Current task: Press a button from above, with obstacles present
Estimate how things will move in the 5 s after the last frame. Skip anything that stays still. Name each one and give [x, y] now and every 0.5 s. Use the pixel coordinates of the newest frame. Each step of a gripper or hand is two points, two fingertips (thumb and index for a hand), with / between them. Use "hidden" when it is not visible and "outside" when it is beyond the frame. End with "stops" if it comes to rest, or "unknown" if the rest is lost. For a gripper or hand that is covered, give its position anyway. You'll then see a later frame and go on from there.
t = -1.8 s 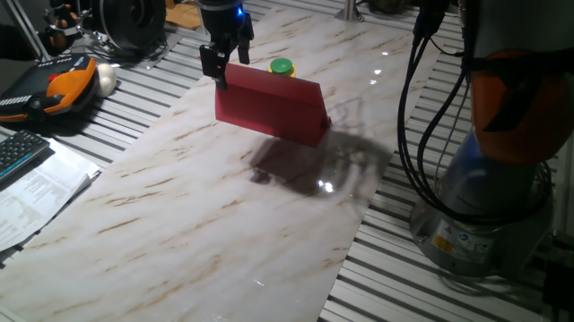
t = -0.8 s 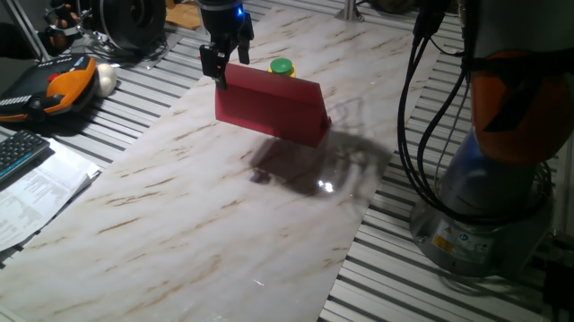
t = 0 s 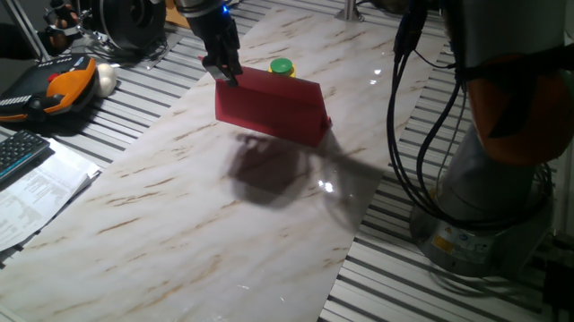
human hand: outside outside outside outside outside outside outside outside outside [324, 38]/[324, 54] [300, 58]/[299, 73]
gripper: [231, 82]/[237, 69] [234, 77]/[234, 75] [234, 76]/[234, 76] [234, 76]/[234, 76] [233, 76]/[233, 76] [233, 76]/[233, 76] [233, 76]/[233, 76] [232, 61]/[232, 61] [245, 54]/[245, 54] [259, 49]/[259, 49] [270, 38]/[270, 38]

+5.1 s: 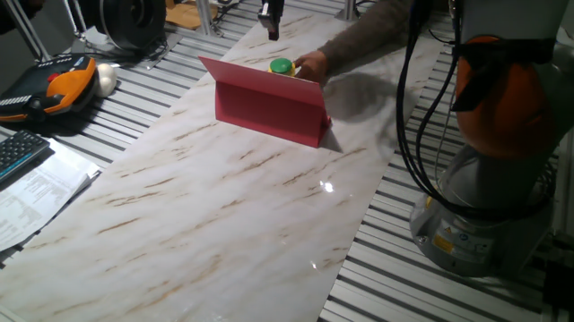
green push button on yellow box: [282, 74] [273, 72] [301, 82] [308, 85] [309, 86] [309, 86] [309, 86] [309, 86] [305, 85] stops
human hand: [294, 63]/[292, 78] [285, 65]/[283, 78] [314, 76]/[312, 90] [326, 77]/[323, 88] [331, 76]/[331, 84] [335, 75]/[336, 82] [336, 76]/[336, 83] [336, 76]/[335, 83] [321, 79]/[320, 90] stops
gripper: [272, 37]/[272, 37] [273, 35]/[273, 35] [272, 36]/[273, 34] [280, 41]/[284, 37] [287, 59]/[295, 48] [289, 63]/[297, 51] [293, 60]/[295, 55] [294, 57]/[294, 57] [305, 61]/[305, 61] [304, 66]/[304, 66] [300, 71]/[300, 71]

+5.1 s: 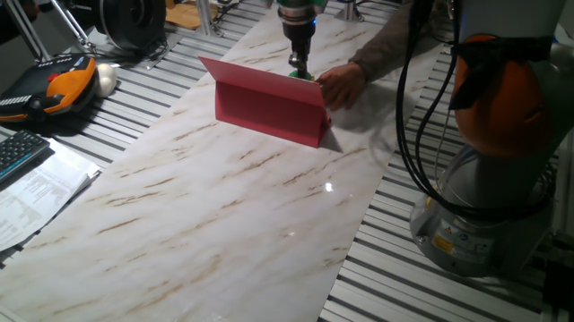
gripper: [300, 72]/[300, 72] [298, 74]/[298, 74] [298, 70]/[298, 70] [297, 57]/[297, 57] [298, 56]/[298, 56] [300, 57]/[300, 57] [300, 56]/[300, 56] [300, 56]/[300, 56] [297, 52]/[297, 52] [292, 34]/[292, 34] [293, 26]/[293, 26]

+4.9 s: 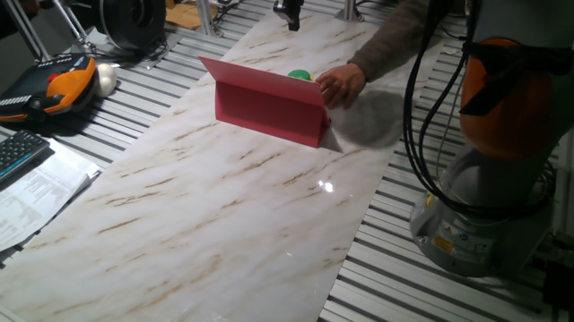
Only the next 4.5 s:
gripper: [293, 26]/[293, 26] [293, 26]/[293, 26] [292, 26]/[292, 26] [289, 31]/[289, 31] [289, 30]/[289, 30] [286, 30]/[286, 30] [272, 43]/[272, 43] [265, 62]/[265, 62] [259, 64]/[259, 64] [260, 62]/[260, 62]

